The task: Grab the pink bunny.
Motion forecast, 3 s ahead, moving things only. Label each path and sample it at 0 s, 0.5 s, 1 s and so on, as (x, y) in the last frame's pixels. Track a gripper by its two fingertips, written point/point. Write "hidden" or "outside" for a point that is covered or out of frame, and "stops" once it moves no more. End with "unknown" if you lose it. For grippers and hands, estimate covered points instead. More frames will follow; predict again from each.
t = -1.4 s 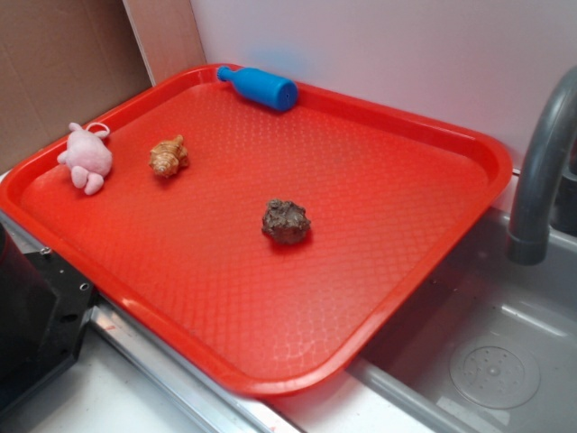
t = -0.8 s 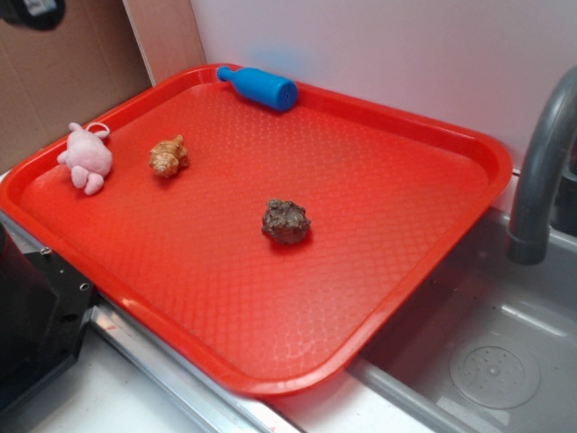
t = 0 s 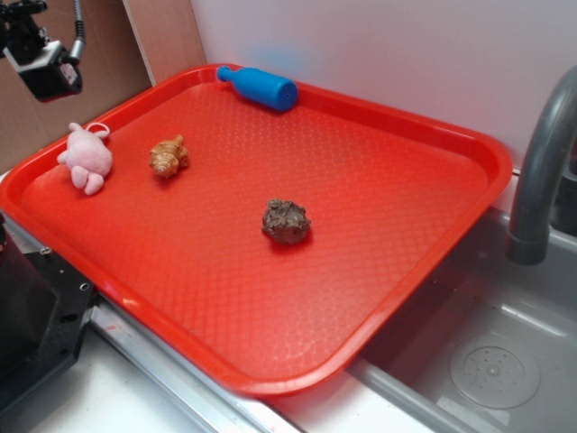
pink plush bunny: (87, 157) (87, 157) (87, 157) (76, 144) (81, 124) (109, 94) (137, 63)
robot's right gripper: outside/(67, 91) (12, 124)/(80, 107) (60, 153)/(119, 133) (76, 174)/(123, 158) (62, 121)/(108, 114) (136, 73)/(171, 76) (152, 66)/(182, 76)

